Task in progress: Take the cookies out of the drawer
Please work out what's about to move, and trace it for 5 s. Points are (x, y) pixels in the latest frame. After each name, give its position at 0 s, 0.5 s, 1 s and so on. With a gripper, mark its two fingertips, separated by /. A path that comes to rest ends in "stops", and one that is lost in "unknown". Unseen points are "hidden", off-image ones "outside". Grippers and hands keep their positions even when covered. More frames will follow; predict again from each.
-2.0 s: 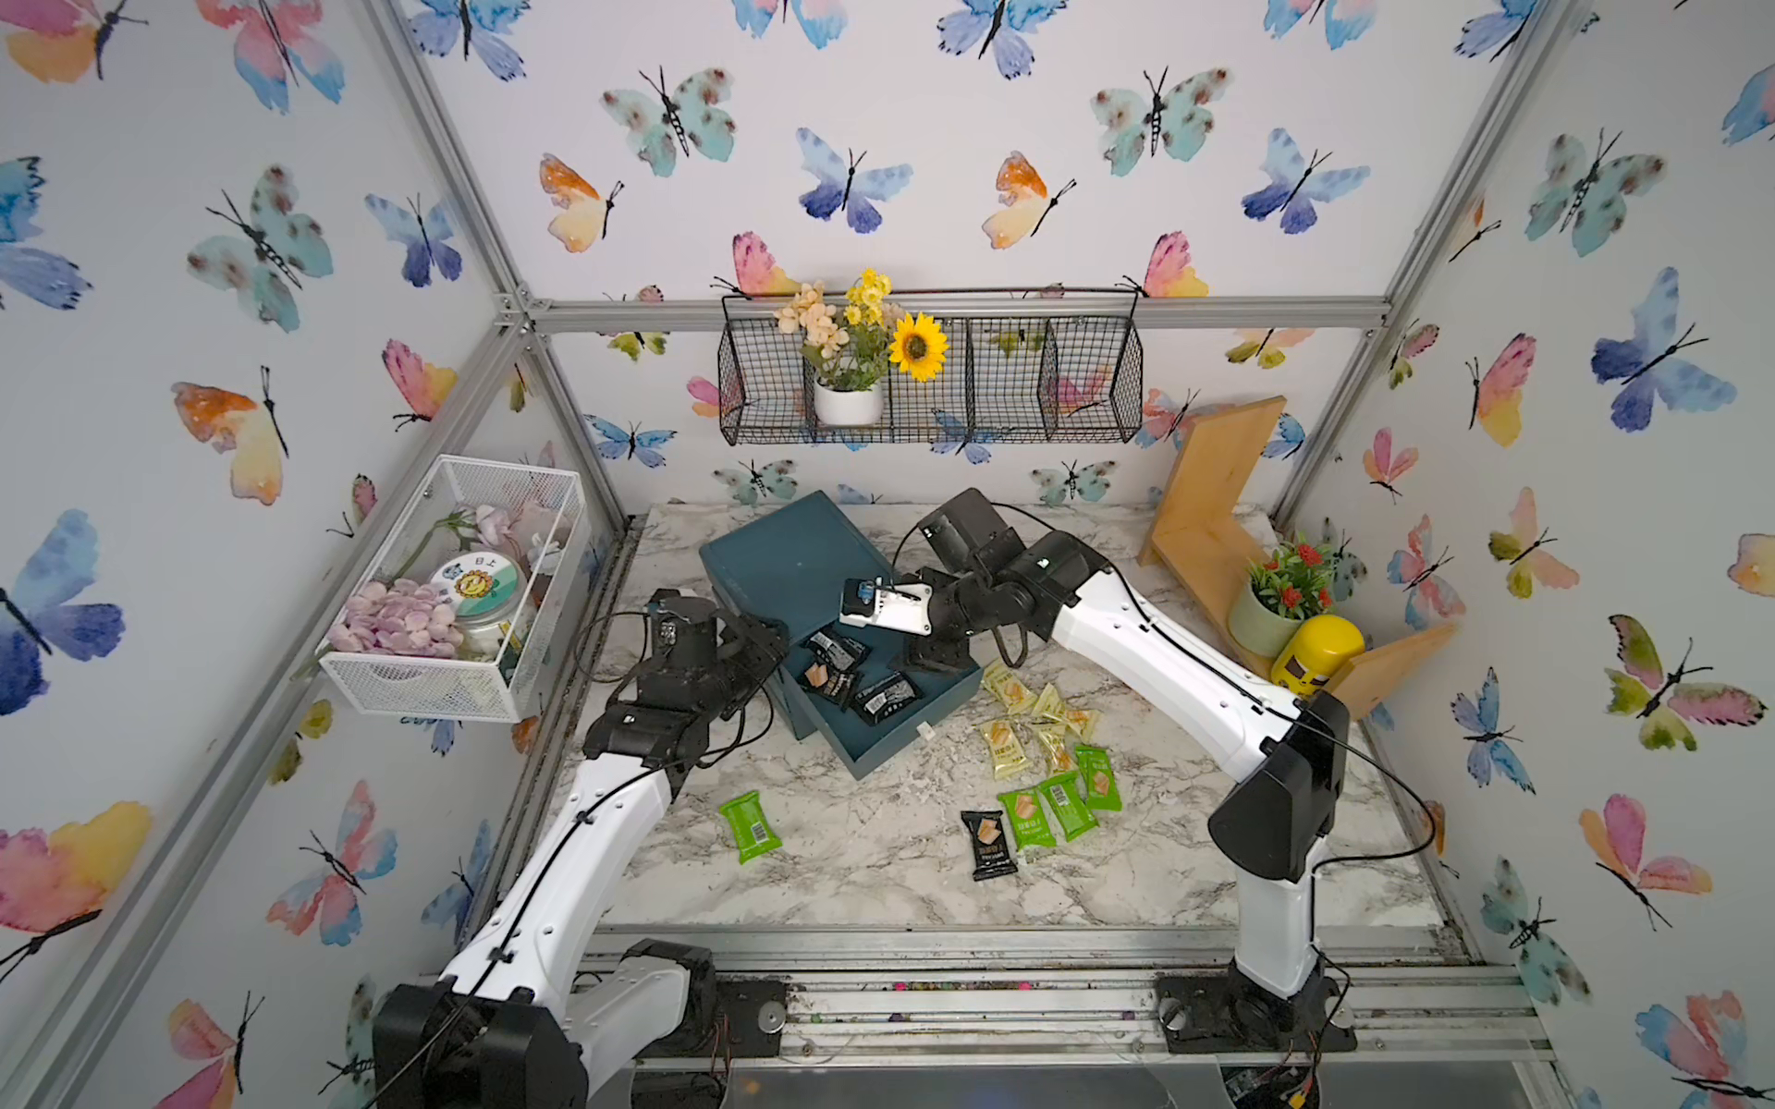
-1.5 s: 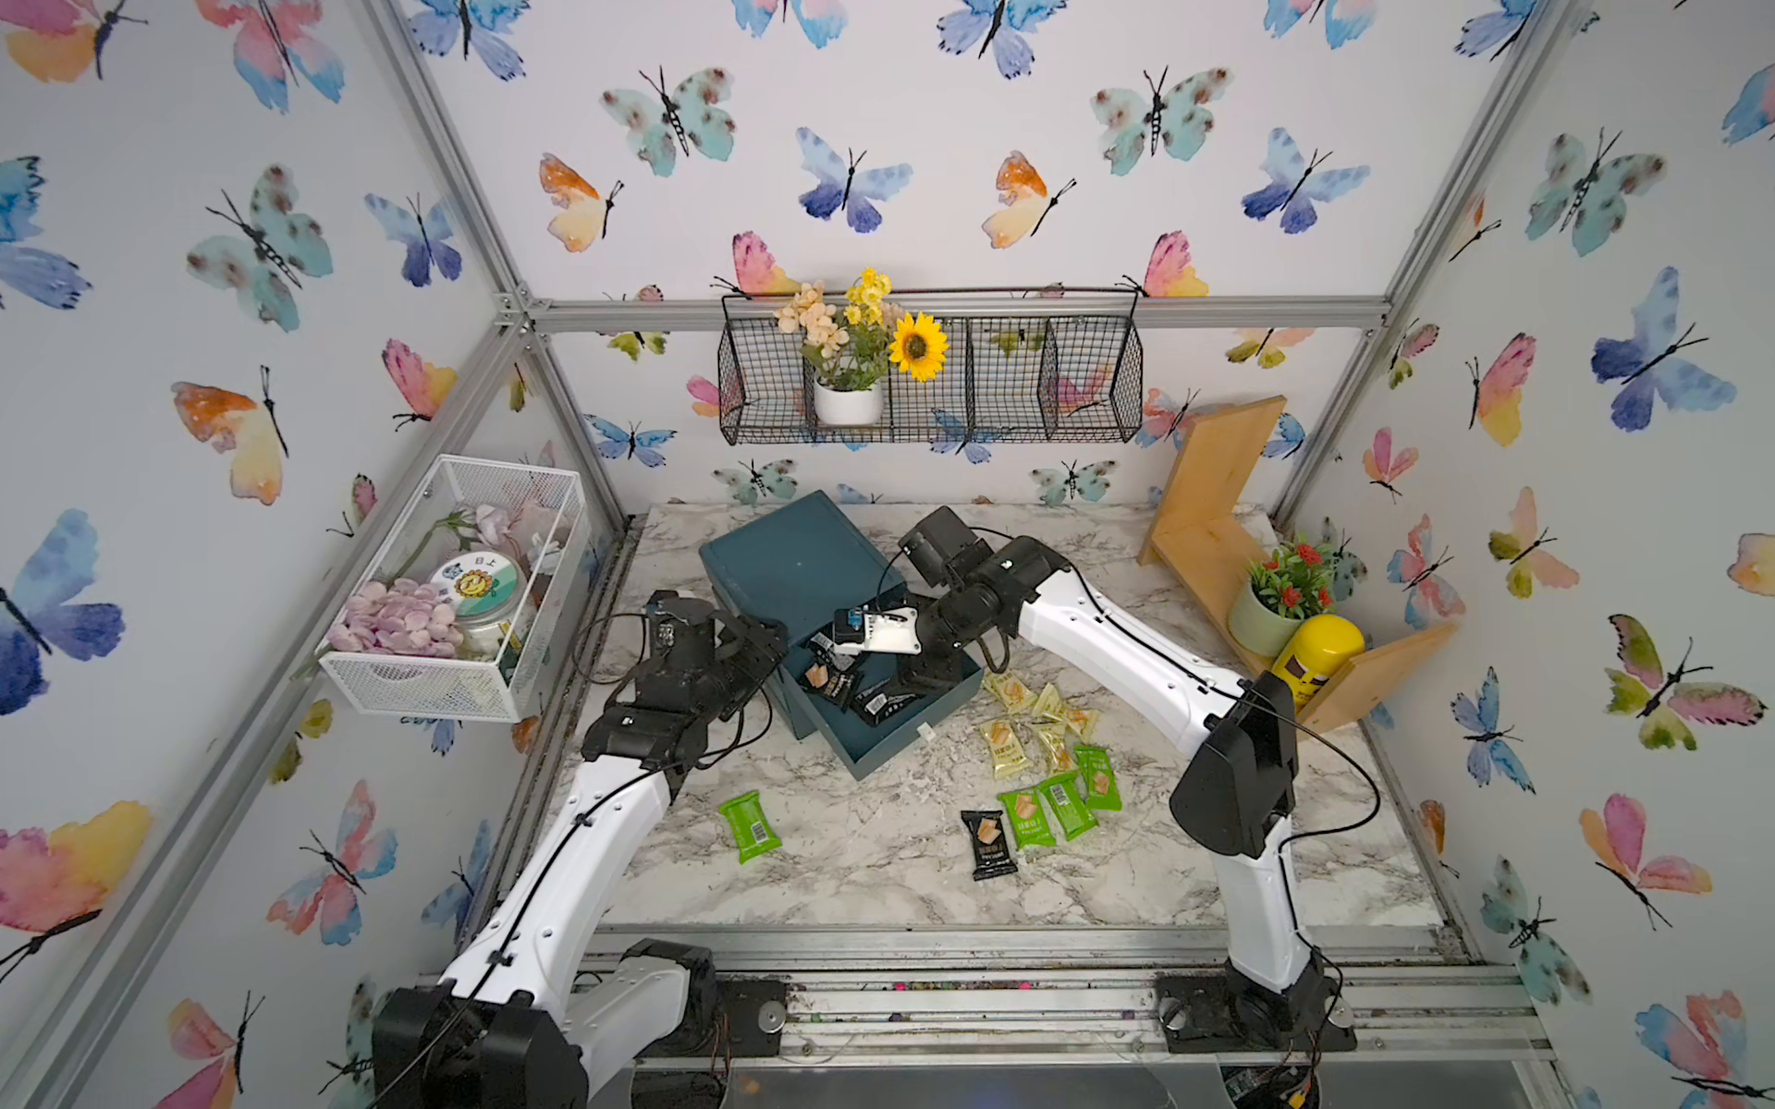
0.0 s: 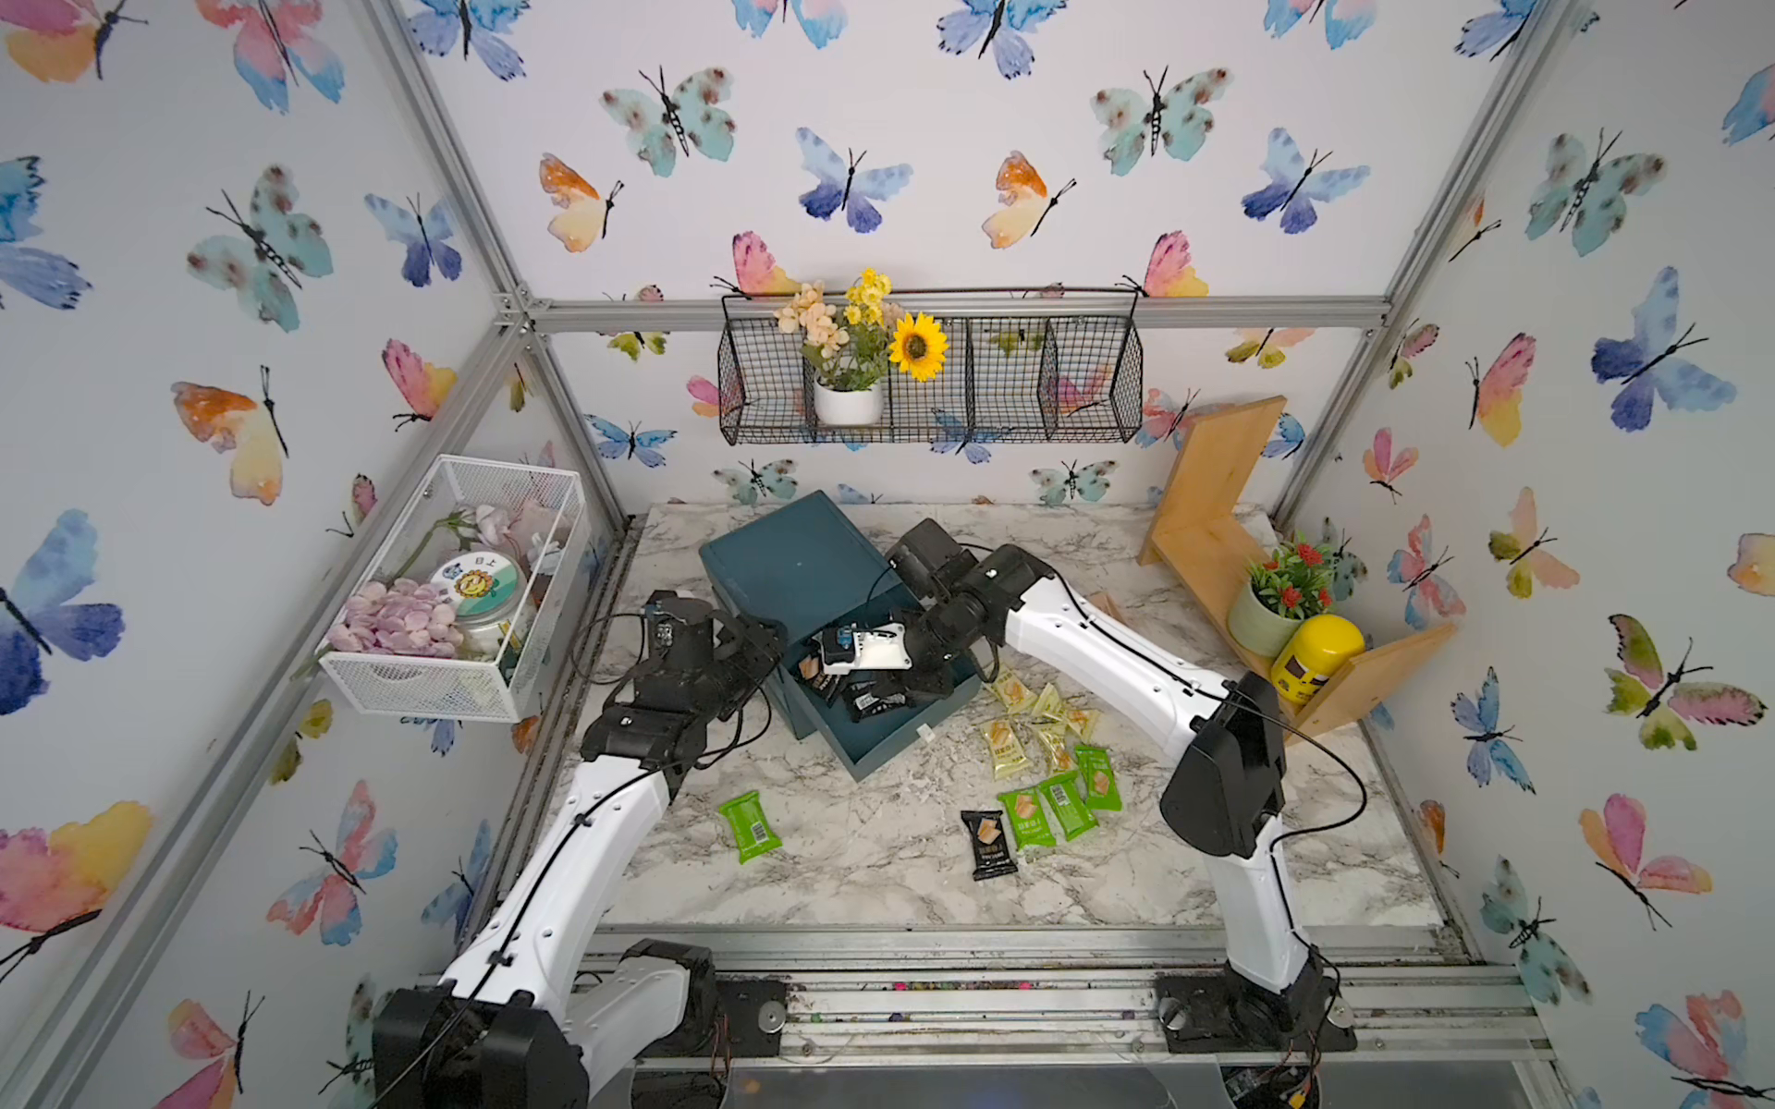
black cookie packet with white lettering: (879, 696) (895, 679) (935, 674) (1018, 729) (996, 785) (973, 785) (962, 774) stops
robot's right gripper: (877, 690)/(875, 681) (884, 674)/(883, 665) (927, 645)/(930, 636) (1029, 728)/(1034, 724) (1002, 782)/(1007, 780) (981, 782)/(986, 780) (975, 758)/(1000, 749) (965, 693)/(992, 669) (838, 643)/(859, 623) (815, 668)/(834, 656) (811, 674)/(821, 668)

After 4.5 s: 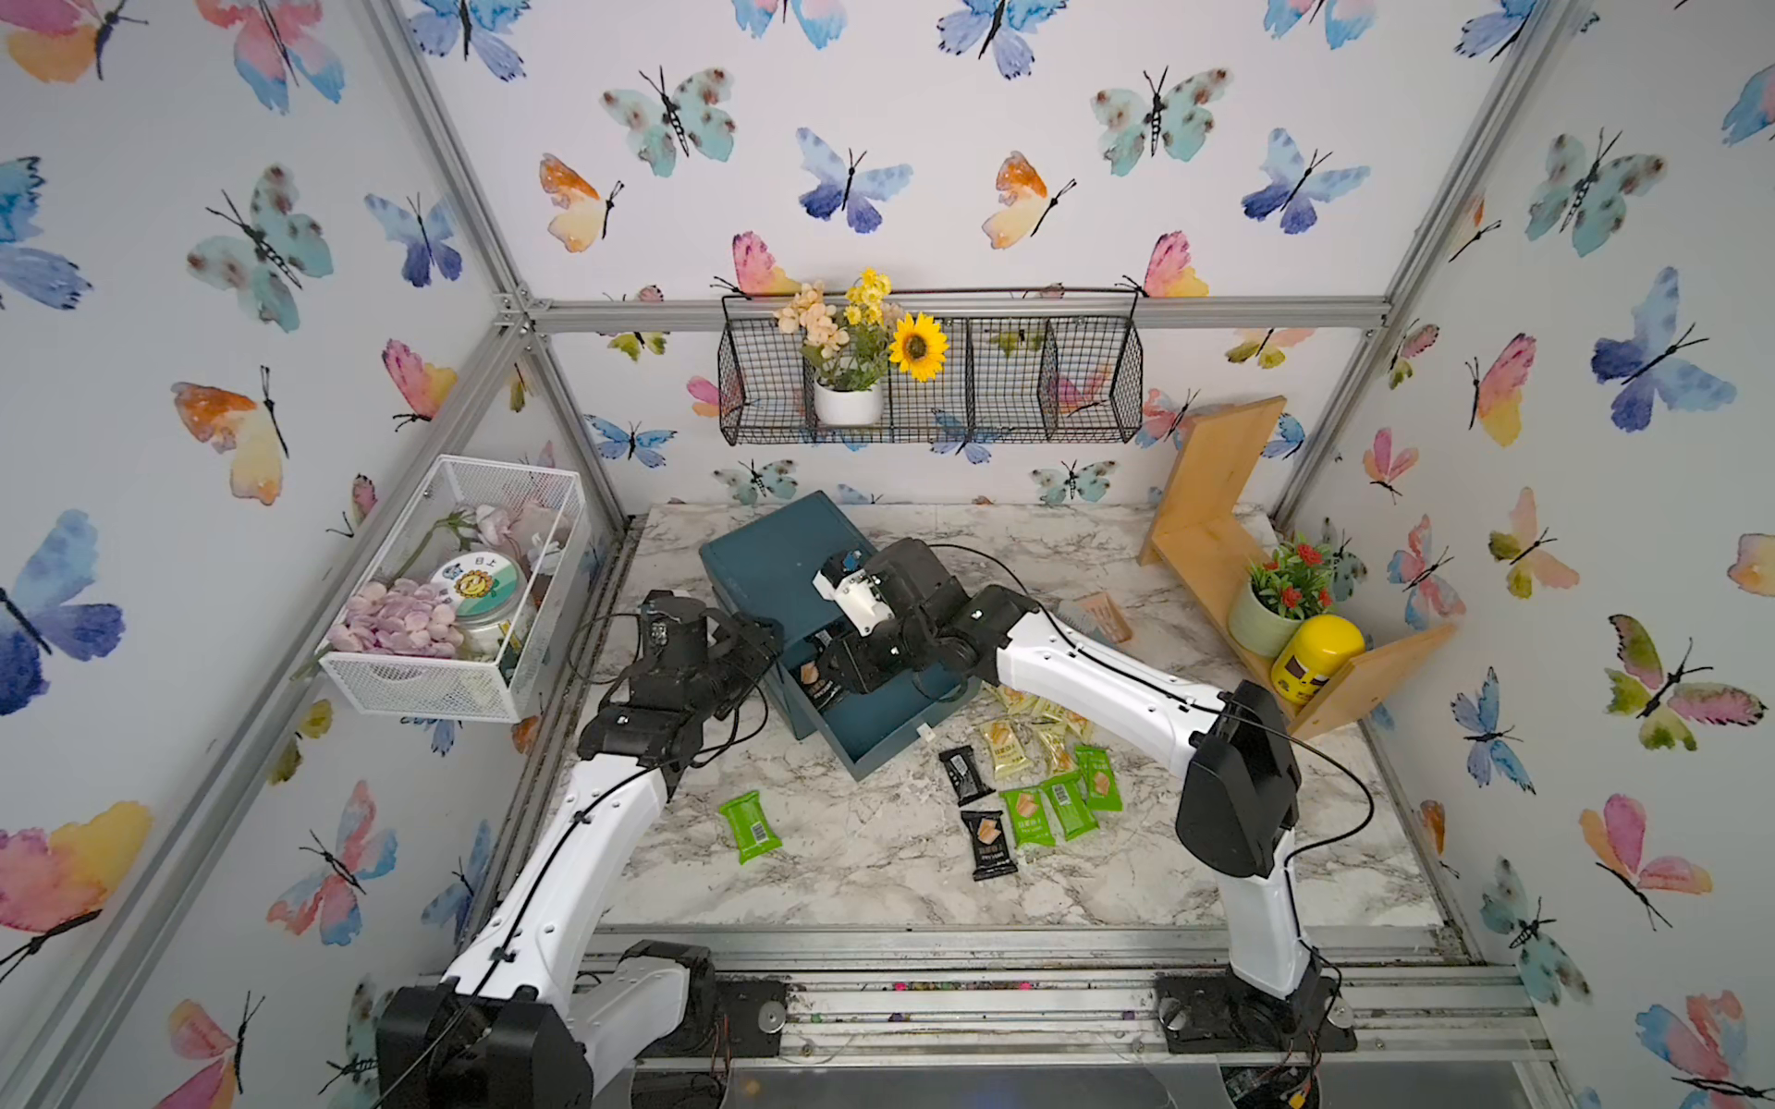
black packet with cookie picture: (821, 679) (818, 679) (818, 679) (818, 674) (858, 661) (985, 616) (1060, 633) (1046, 663) stops
robot's right gripper: (815, 668)/(834, 656) (811, 674)/(821, 668) (811, 671)/(814, 668) (814, 660)/(814, 660) (854, 641)/(854, 641) (994, 603)/(994, 603) (1072, 618)/(1072, 618) (1045, 648)/(1045, 648) (1037, 650)/(1045, 651) (1038, 597)/(1061, 593) (894, 595)/(929, 575)

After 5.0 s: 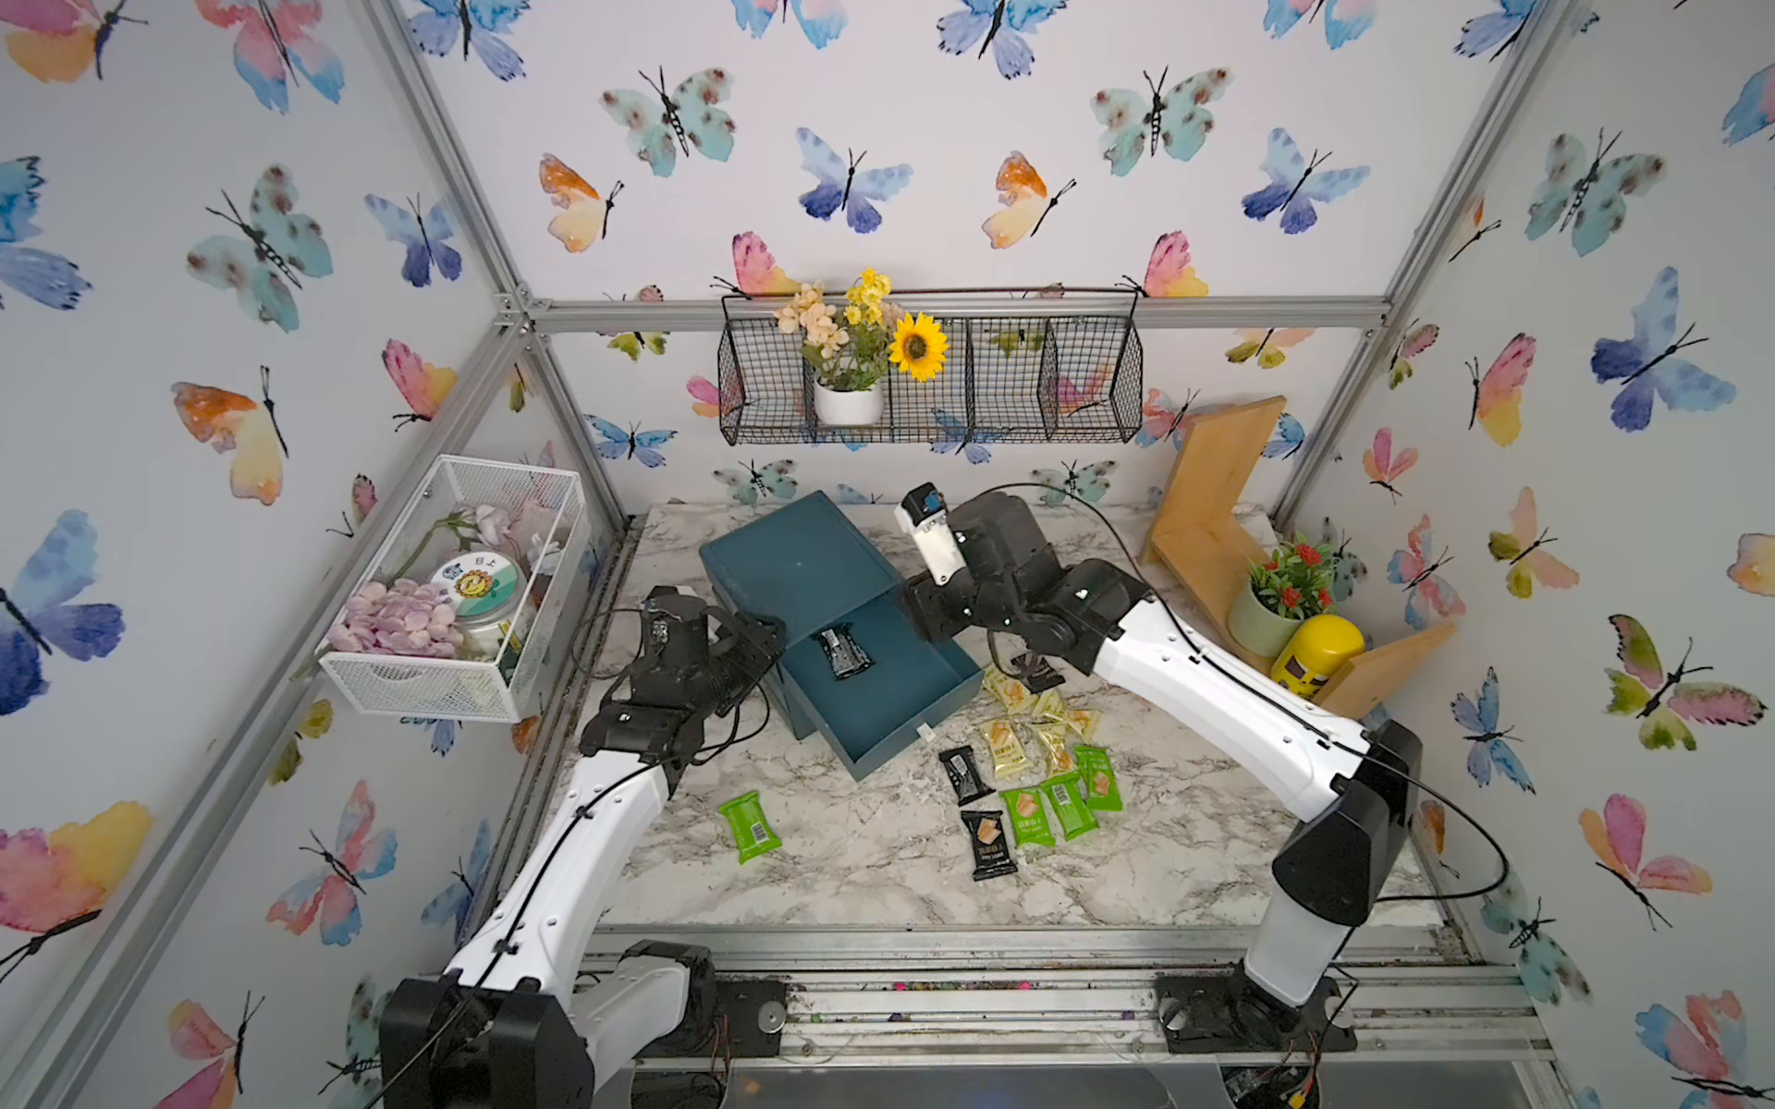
black cookie packet with white lettering: (843, 649) (843, 649) (841, 650) (842, 655) (845, 658) (866, 660) (934, 658) (1040, 659) (1095, 671) (1079, 672) (1079, 675)
robot's right gripper: (894, 595)/(929, 575) (827, 645)/(872, 626) (820, 655)/(873, 632) (827, 650)/(865, 632) (833, 647)/(859, 634) (846, 648)/(871, 636) (908, 640)/(936, 628) (1066, 651)/(1093, 647) (1089, 680)/(1114, 677) (1072, 667)/(1096, 663) (1072, 643)/(1111, 637)

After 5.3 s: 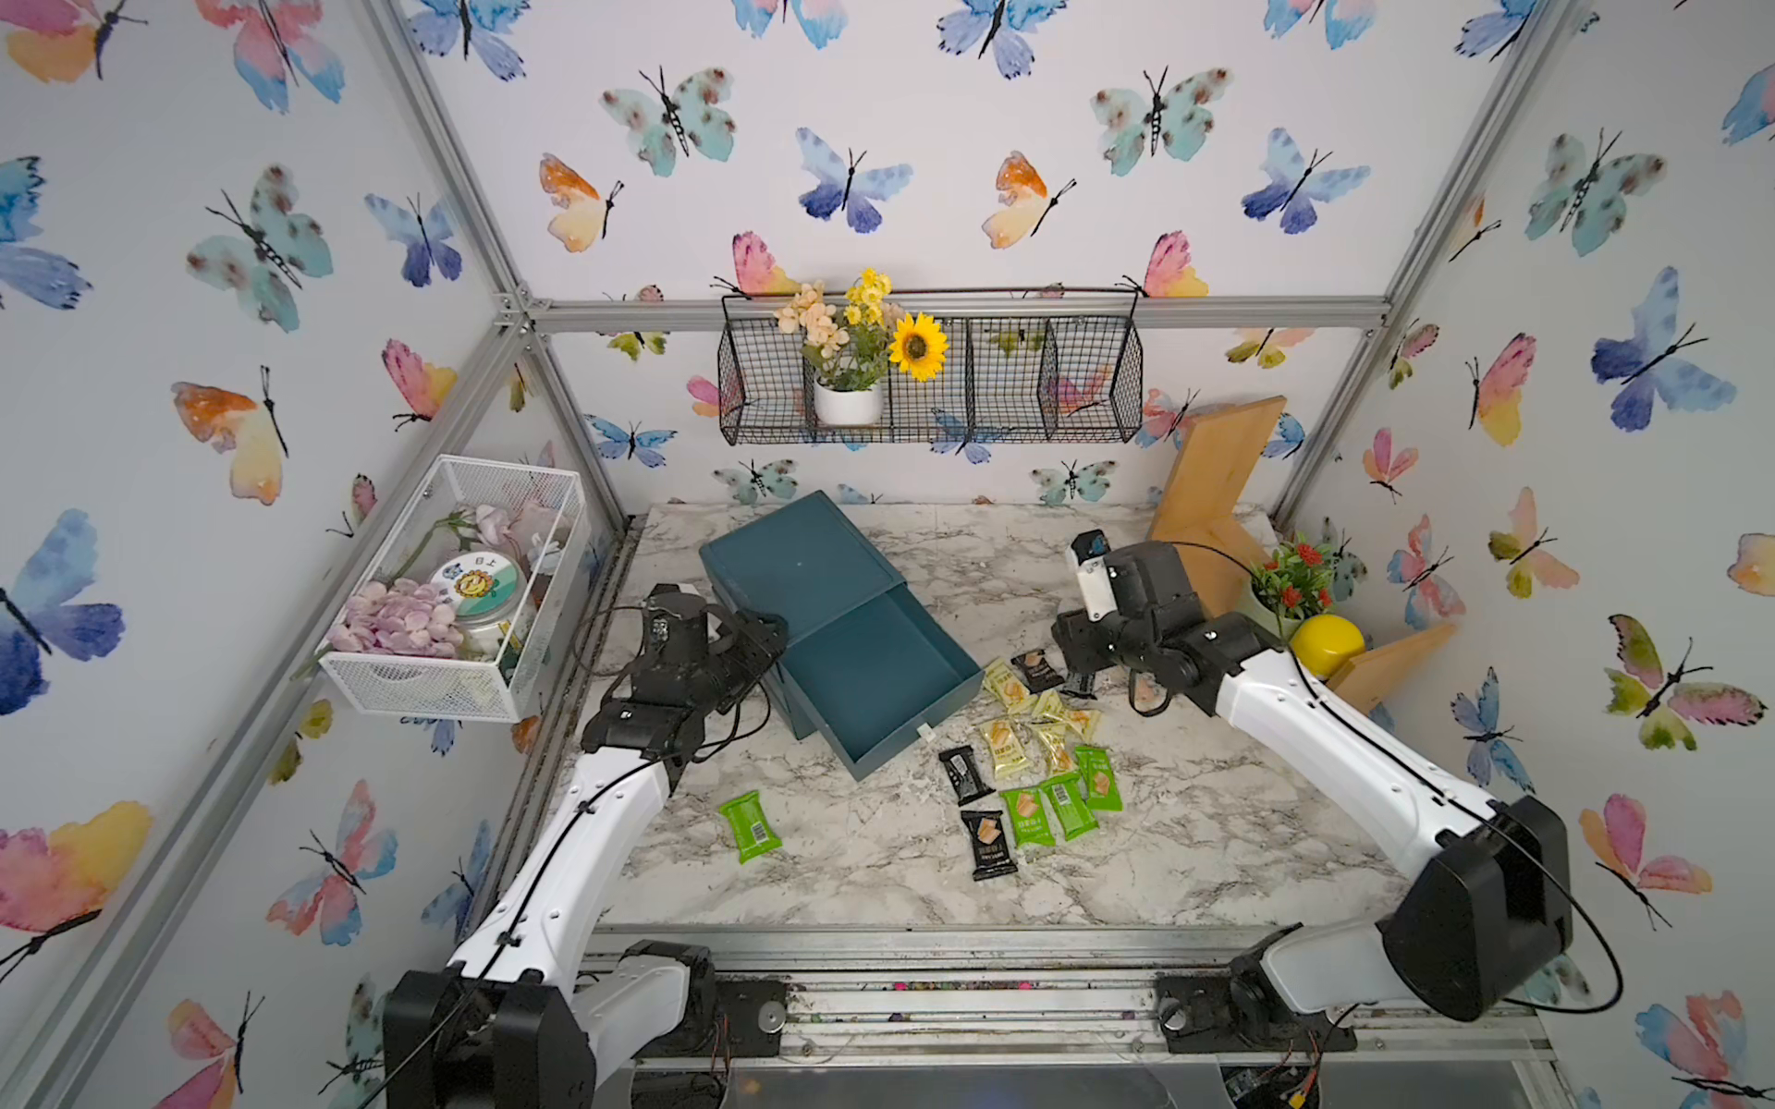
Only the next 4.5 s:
teal drawer: (876, 682) (876, 682) (861, 667) (835, 640) (813, 618) stops
robot's left gripper: (760, 650)/(782, 622) (760, 650)/(782, 622) (760, 650)/(782, 622) (760, 650)/(782, 622) (759, 650)/(782, 622) (689, 643)/(739, 593) (649, 694)/(723, 667) (651, 707)/(723, 687) (663, 703)/(734, 687) (663, 697)/(734, 681)
robot's right gripper: (1056, 631)/(1091, 621) (959, 762)/(988, 738) (902, 725)/(930, 704) (839, 665)/(870, 647) (816, 645)/(849, 627) (978, 621)/(1038, 601) (1164, 662)/(1235, 666) (1144, 641)/(1211, 636) (1146, 675)/(1210, 670) (1156, 670)/(1224, 669)

